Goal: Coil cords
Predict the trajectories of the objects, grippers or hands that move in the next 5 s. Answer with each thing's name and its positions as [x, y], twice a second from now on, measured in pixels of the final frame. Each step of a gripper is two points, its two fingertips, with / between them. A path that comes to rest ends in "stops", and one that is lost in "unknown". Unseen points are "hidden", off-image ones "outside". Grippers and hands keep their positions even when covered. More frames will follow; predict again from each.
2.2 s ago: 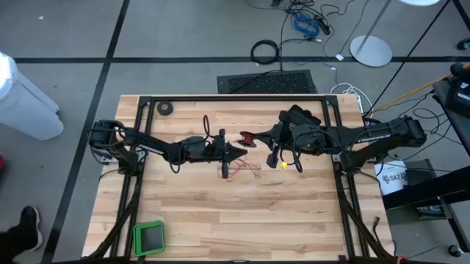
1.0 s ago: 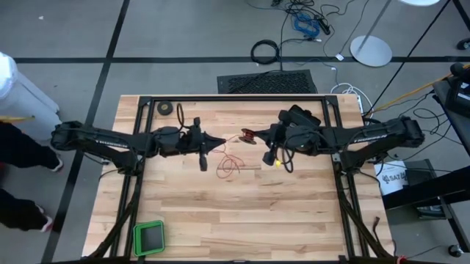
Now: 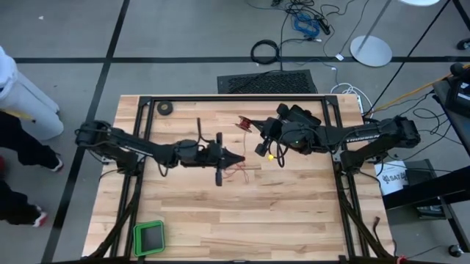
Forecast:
red wire spool: [245, 124] [246, 124] [248, 127] [250, 130] [248, 132] [247, 133] stops
robot's left gripper: [245, 160]/[245, 160] [250, 166]/[250, 166] [246, 161]/[246, 164] [230, 150]/[230, 158] [223, 141]/[224, 149] [230, 141]/[231, 149] [235, 141]/[236, 150] [236, 142]/[237, 150] [236, 142]/[237, 149] [236, 143]/[236, 144] [235, 142]/[235, 142]
robot's right gripper: [251, 122]/[251, 122] [252, 121]/[252, 121] [256, 125]/[256, 125] [256, 128]/[256, 128] [255, 129]/[255, 129] [254, 130]/[254, 130] stops

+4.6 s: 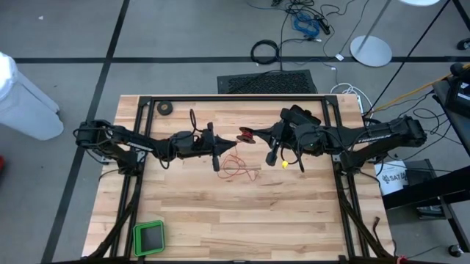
red wire spool: [247, 135] [247, 137] [248, 135] [246, 133] [237, 130] [236, 125] [238, 126] [241, 126] stops
robot's left gripper: [236, 143]/[236, 144] [233, 139]/[233, 139] [219, 134]/[219, 134] [221, 146]/[221, 146] [233, 157]/[233, 157] [240, 163]/[240, 163] [228, 148]/[229, 154] [222, 132]/[223, 140] [234, 138]/[234, 146] [236, 143]/[237, 151] [240, 141]/[241, 149]
robot's right gripper: [254, 131]/[254, 131] [254, 134]/[254, 134] [254, 135]/[254, 135] [254, 131]/[254, 131] [243, 127]/[243, 127] [244, 121]/[244, 121] [252, 119]/[252, 119] [249, 120]/[249, 120] stops

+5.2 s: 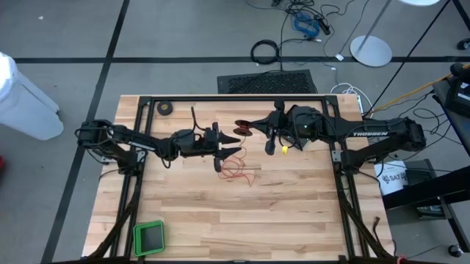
robot's left gripper: [240, 141]/[241, 148] [240, 141]/[241, 148] [241, 143]/[241, 146] [240, 142]/[240, 142] [232, 135]/[232, 135] [222, 133]/[222, 133] [225, 139]/[225, 139] [242, 157]/[242, 157] [250, 164]/[250, 164] [247, 163]/[247, 163] [233, 155]/[233, 158]

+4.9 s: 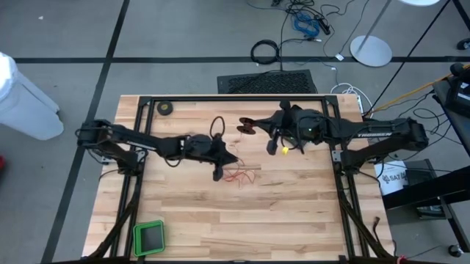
red wire spool: [247, 125] [251, 136] [250, 152] [249, 152] [248, 152] [248, 152] [248, 151] [248, 151] [249, 152] [251, 152] [252, 146]
robot's left gripper: [236, 158]/[236, 160] [216, 141]/[217, 145] [224, 150]/[224, 155] [238, 158]/[238, 169] [244, 157]/[246, 169] [247, 156]/[248, 167] [247, 157]/[248, 166] [248, 159]/[248, 162] [243, 155]/[243, 155] [235, 149]/[235, 149] [228, 150]/[228, 150]
robot's right gripper: [254, 122]/[254, 122] [255, 133]/[255, 133] [254, 148]/[254, 148] [253, 148]/[253, 148] [253, 147]/[253, 147] [253, 147]/[253, 147] [253, 147]/[253, 147] [253, 146]/[253, 146] [254, 147]/[254, 147] [256, 147]/[256, 147] [257, 142]/[257, 142]

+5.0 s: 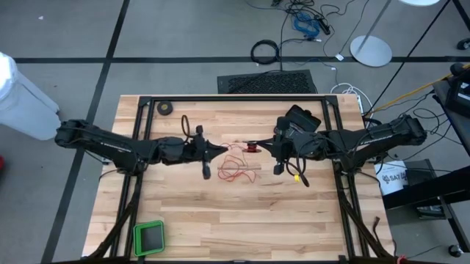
red wire spool: [252, 147] [251, 141] [249, 134] [248, 130] [248, 131] [251, 135] [253, 137] [252, 139] [252, 141] stops
robot's left gripper: [228, 150]/[228, 150] [228, 153]/[228, 154] [235, 161]/[235, 161] [248, 171]/[248, 171] [243, 164]/[243, 164] [231, 155]/[231, 156] [220, 158]/[220, 164] [228, 155]/[228, 164] [237, 150]/[239, 159] [240, 151]/[242, 157] [239, 151]/[239, 151]
robot's right gripper: [257, 143]/[257, 143] [257, 137]/[257, 137] [254, 129]/[254, 129] [254, 126]/[254, 126] [254, 129]/[254, 129] [258, 132]/[258, 132] [259, 133]/[259, 133] [258, 137]/[258, 137] stops

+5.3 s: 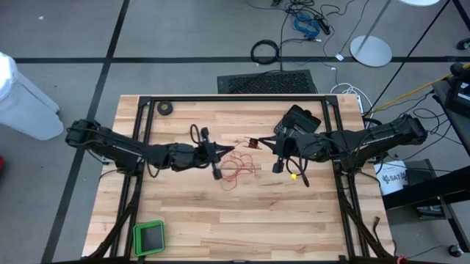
red wire spool: [253, 143] [251, 136] [244, 133] [244, 140] [246, 146] [249, 141] [251, 136] [253, 125] [251, 120] [251, 125] [251, 131]
thin red wire: [236, 166] [236, 167] [238, 167] [236, 166] [234, 164] [231, 162] [228, 161] [234, 165] [238, 166] stops
robot's left gripper: [234, 147]/[234, 147] [233, 157]/[233, 157] [239, 171]/[239, 171] [237, 159]/[237, 159] [219, 138]/[219, 138] [205, 134]/[205, 134] [204, 143]/[204, 143] [219, 168]/[219, 168] [243, 184]/[243, 184] [241, 168]/[241, 168] [229, 157]/[229, 163]
robot's right gripper: [259, 139]/[259, 139] [255, 134]/[255, 134] [249, 132]/[249, 132] [246, 138]/[246, 138] [252, 146]/[252, 146] [256, 141]/[256, 141] [257, 133]/[257, 133] [258, 122]/[258, 122] [258, 117]/[258, 117] [255, 124]/[255, 124] [259, 125]/[259, 125]

